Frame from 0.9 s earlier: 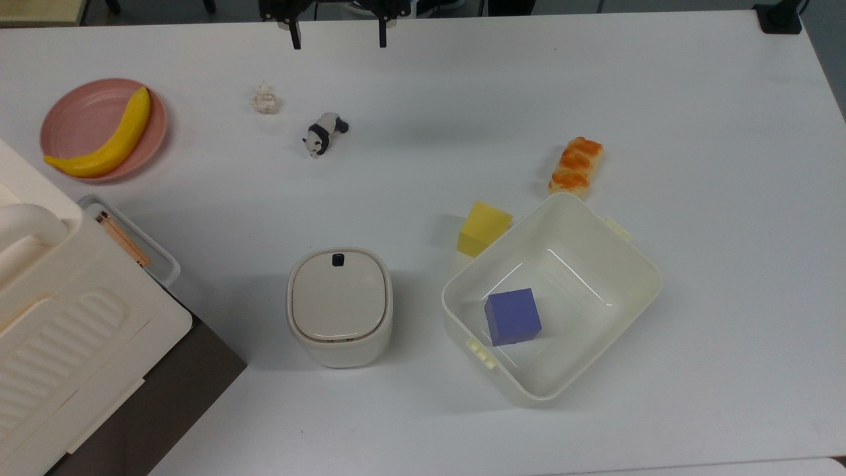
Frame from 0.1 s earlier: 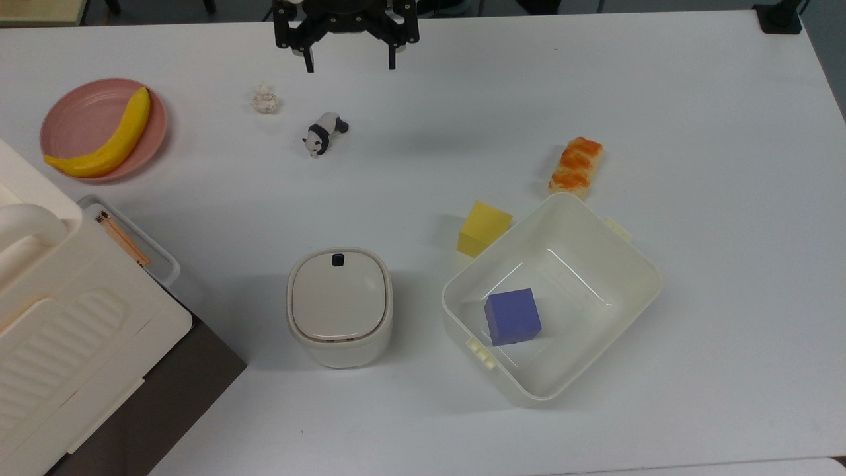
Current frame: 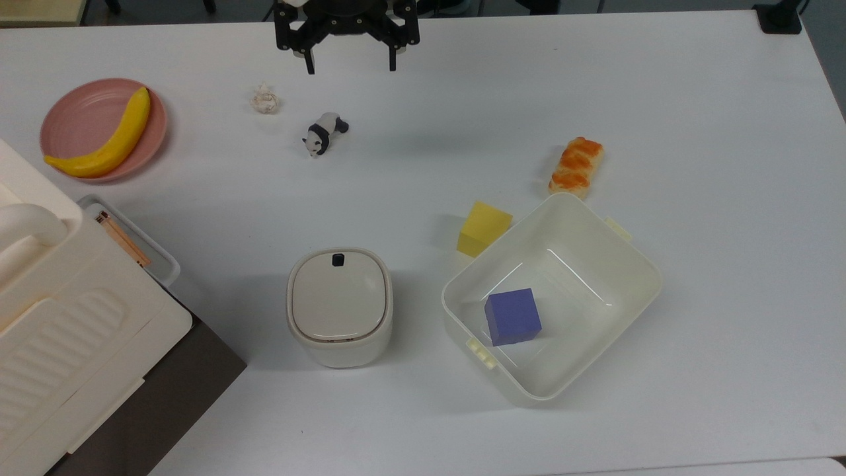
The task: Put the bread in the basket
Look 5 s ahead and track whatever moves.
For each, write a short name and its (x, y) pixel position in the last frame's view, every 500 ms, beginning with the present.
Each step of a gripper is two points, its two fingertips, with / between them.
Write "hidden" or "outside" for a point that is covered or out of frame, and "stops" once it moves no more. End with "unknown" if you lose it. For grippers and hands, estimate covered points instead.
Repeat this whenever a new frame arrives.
golden bread roll: (576, 168) (576, 168) (576, 168) (576, 168) (576, 168) (573, 168) (564, 170) (542, 178) (502, 133) (525, 106) (563, 77)
gripper: (315, 68)/(389, 65) (381, 88)/(449, 79) (506, 115)/(566, 111) (566, 139)/(622, 144) (553, 152)/(606, 160) (545, 157)/(597, 165) (560, 166)/(575, 168) (542, 173)/(551, 174) (502, 123)/(509, 123) (511, 94)/(518, 93) (566, 69)/(573, 68)

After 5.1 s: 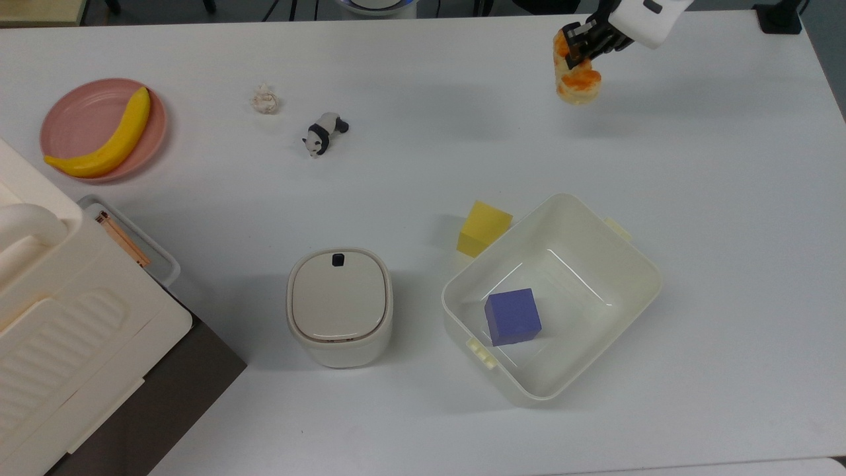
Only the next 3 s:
golden bread roll: (575, 69) (578, 69) (585, 94) (582, 162) (569, 271) (557, 316) (554, 324)
purple cube: (513, 317) (513, 317) (513, 317) (513, 317) (511, 317) (492, 318) (485, 319)
gripper: (571, 65)/(578, 63) (573, 64)/(580, 62) (581, 87)/(588, 86) (578, 147)/(586, 146) (552, 218)/(582, 214) (434, 186)/(505, 188) (304, 99)/(376, 112)

